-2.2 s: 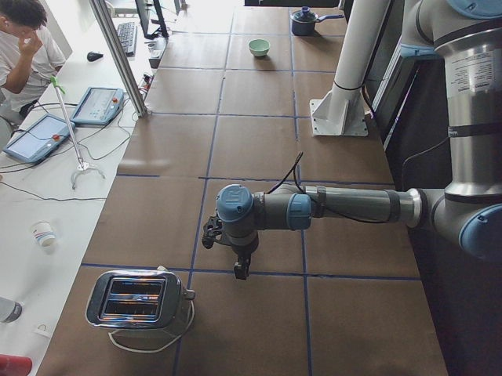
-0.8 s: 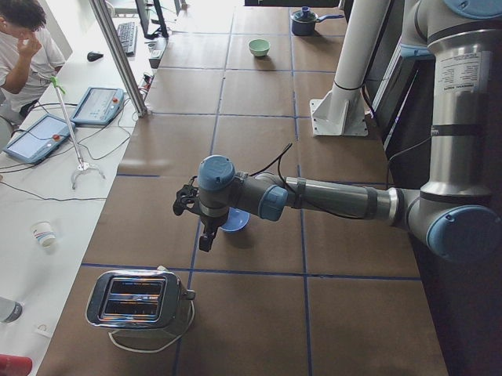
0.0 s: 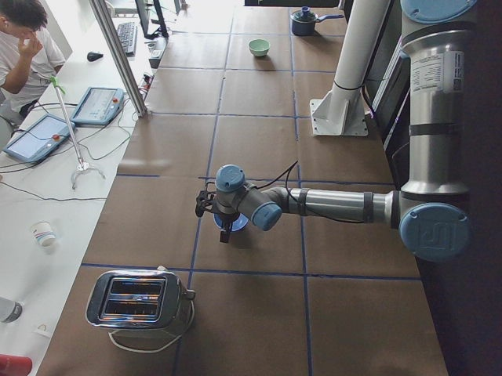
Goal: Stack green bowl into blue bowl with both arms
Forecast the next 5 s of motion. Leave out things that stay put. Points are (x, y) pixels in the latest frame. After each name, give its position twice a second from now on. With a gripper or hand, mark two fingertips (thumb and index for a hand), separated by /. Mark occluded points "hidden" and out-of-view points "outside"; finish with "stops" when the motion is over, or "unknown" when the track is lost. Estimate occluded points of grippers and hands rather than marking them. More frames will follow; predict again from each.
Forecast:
blue bowl: (232, 218) (232, 218) (226, 192) (218, 164) (220, 141) (236, 126) (251, 111) stops
robot's left gripper: (227, 244)/(231, 222) (225, 239)/(226, 225) (223, 225)/(223, 224) (217, 188)/(217, 187) (227, 141)/(227, 140) (250, 118)/(250, 117) (254, 120)/(254, 119) (254, 120)/(254, 117) (242, 129)/(243, 115) (211, 172)/(221, 156) (211, 250)/(223, 225)
robot's right gripper: (259, 8)/(256, 2) (259, 8)/(256, 2) (259, 8)/(256, 2) (259, 8)/(256, 2) (259, 8)/(256, 3) (259, 8)/(256, 3) (260, 9)/(257, 3) (259, 9)/(256, 3) (256, 9)/(253, 4) (252, 14)/(249, 8) (249, 20)/(248, 15)

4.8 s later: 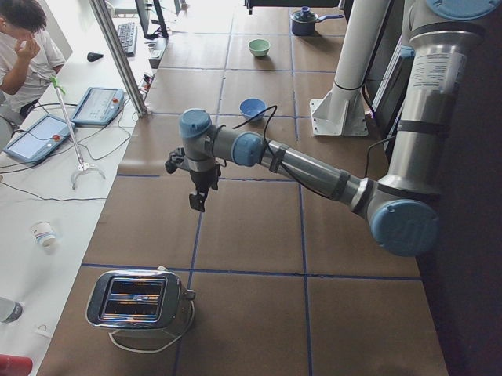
green bowl: (259, 48) (259, 48) (259, 48) (257, 48) (255, 49) (252, 50) (245, 69) (246, 84) (252, 99) (253, 104) (253, 105)
hand on the left: (20, 40)/(31, 35) (22, 46)/(30, 42) (24, 52)/(30, 48) (26, 51)/(32, 49) (28, 51)/(35, 49) (30, 51)/(37, 50) (32, 50)/(39, 50) (37, 49)/(43, 49) (42, 46)/(49, 47) (41, 43)/(49, 45) (38, 40)/(46, 42)
hand on the right: outside outside (49, 63)/(56, 70) outside outside outside outside outside (49, 40)/(56, 40) (47, 39)/(54, 41) (43, 39)/(51, 42)
robot's left gripper: (203, 226)/(215, 203) (233, 268)/(242, 240) stops
robot's right gripper: (249, 18)/(247, 13) (252, 26)/(251, 20) (255, 40)/(255, 34) (257, 46)/(257, 41) (257, 45)/(257, 45) (249, 48)/(249, 48) (242, 64)/(243, 64) (254, 86)/(255, 86) (257, 95)/(257, 95) (256, 101)/(256, 100) (255, 101)/(256, 101)

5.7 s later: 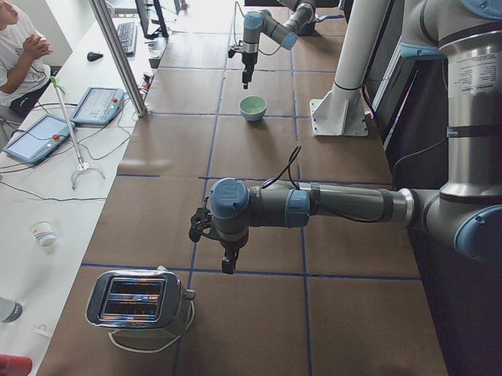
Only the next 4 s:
hand on the left: (34, 36)/(42, 38) (42, 46)/(52, 48) (38, 48)/(52, 53) (33, 49)/(52, 56) (34, 42)/(46, 47) (32, 37)/(41, 38) (27, 32)/(36, 30) stops
hand on the right: (38, 38)/(47, 44) (45, 48)/(52, 57) (46, 52)/(54, 60) (46, 54)/(55, 62) (41, 45)/(48, 51) (36, 37)/(43, 42) (32, 30)/(38, 33) stops
robot's left gripper: (233, 269)/(240, 241) (234, 272)/(240, 243) (235, 273)/(241, 245) (237, 282)/(243, 254) (240, 288)/(246, 260) stops
robot's right gripper: (241, 85)/(244, 78) (231, 49)/(230, 41) (246, 19)/(243, 12) (258, 14)/(257, 7) stops

